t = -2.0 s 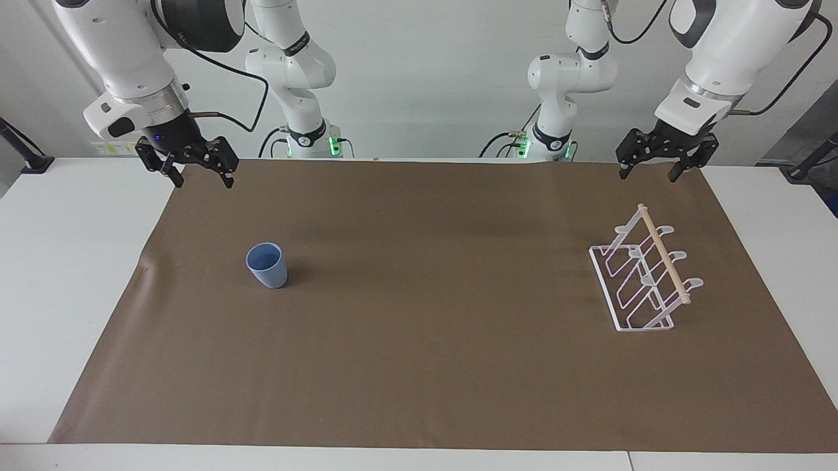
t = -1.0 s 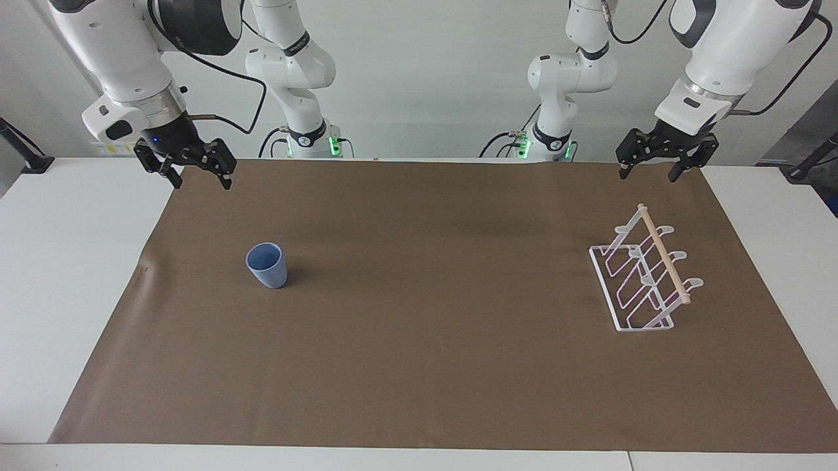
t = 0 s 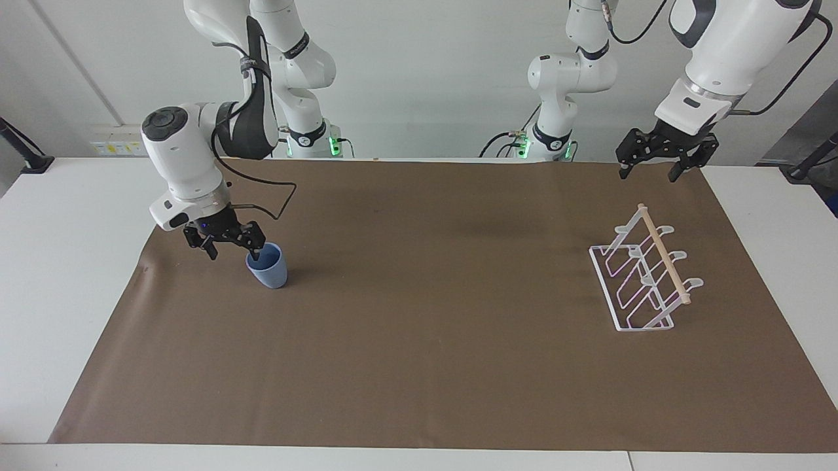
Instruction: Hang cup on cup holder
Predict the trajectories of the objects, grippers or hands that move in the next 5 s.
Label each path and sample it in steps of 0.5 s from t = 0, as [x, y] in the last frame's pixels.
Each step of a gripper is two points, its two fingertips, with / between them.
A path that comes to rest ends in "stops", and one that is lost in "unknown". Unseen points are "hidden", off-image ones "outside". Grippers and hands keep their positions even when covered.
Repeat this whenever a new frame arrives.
blue plastic cup: [267, 264] [267, 264] [267, 264] [268, 265] [272, 266] [273, 266] [290, 253] [359, 218] [437, 182] [501, 162] [521, 154]
robot's left gripper: [626, 176]/[672, 177] [626, 176]/[672, 177] [626, 176]/[672, 177] [626, 176]/[672, 177] [626, 176]/[672, 177] [626, 176]/[672, 177] [626, 176]/[672, 178] [616, 173]/[656, 177] [603, 171]/[621, 168] [589, 163]/[580, 146] [587, 169]/[569, 144]
robot's right gripper: [216, 256]/[255, 257] [227, 260]/[264, 261] [232, 264]/[267, 265] [250, 268]/[258, 268] [258, 270]/[260, 270] [256, 277]/[258, 277] [288, 252]/[290, 251] [362, 223]/[364, 222] [428, 193]/[429, 192] [493, 174]/[495, 173] [520, 158]/[521, 157]

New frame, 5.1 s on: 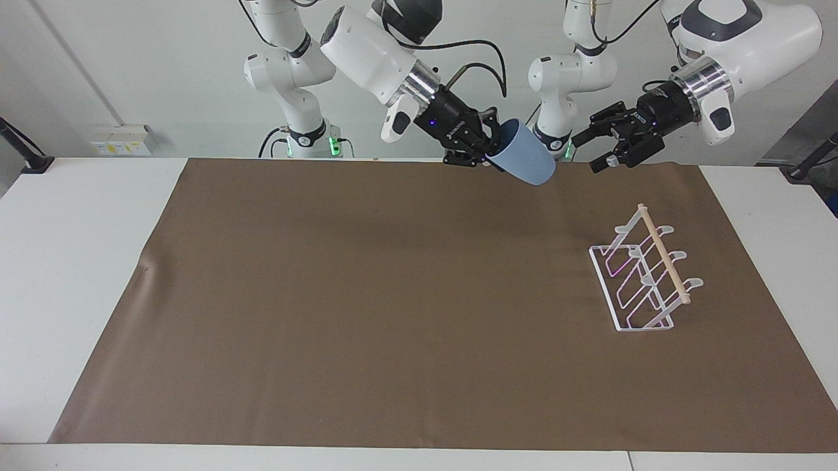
blue plastic cup: [522, 153] [540, 140] [539, 141] [537, 142] [537, 143] [542, 150] [568, 179] [585, 196] [600, 203] [642, 239] [664, 258]
robot's left gripper: [585, 169]/[567, 144] [570, 164]/[555, 139] [558, 160]/[545, 136] [555, 162]/[544, 143] [554, 162]/[543, 143] [561, 168]/[549, 150] [585, 191]/[579, 175] [598, 206]/[604, 192] [626, 216]/[640, 201] [671, 248]/[688, 233] [668, 267]/[689, 252]
robot's right gripper: [521, 157]/[523, 155] [522, 157]/[524, 156] [522, 157]/[523, 156] [520, 159]/[522, 158] [515, 163]/[526, 155] [491, 173]/[525, 145] [467, 192]/[503, 162] [386, 239]/[427, 219] [267, 262]/[313, 246] [201, 237]/[247, 230] [180, 199]/[229, 199]

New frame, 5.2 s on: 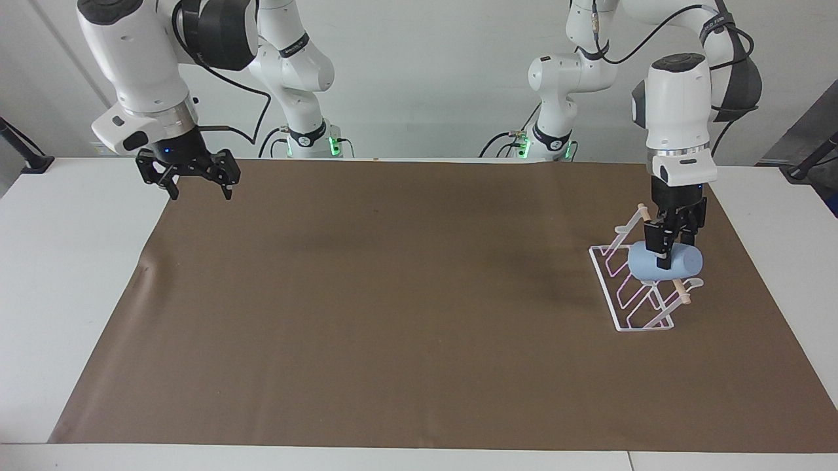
blue plastic cup: [665, 260] [668, 272] [672, 281] [668, 282] [661, 282] [644, 288] [635, 292] stops
robot's left gripper: [668, 270]/[689, 256] [684, 286]/[705, 270] [674, 288]/[696, 273] [668, 289]/[690, 275] [660, 289]/[686, 274] [663, 286]/[693, 267] [653, 260]/[688, 244] [641, 211]/[684, 202] [641, 183]/[687, 179] [639, 176]/[686, 175] [640, 171]/[686, 171]
robot's right gripper: [171, 186]/[222, 187] [158, 167]/[209, 170] [172, 174]/[220, 176] stops

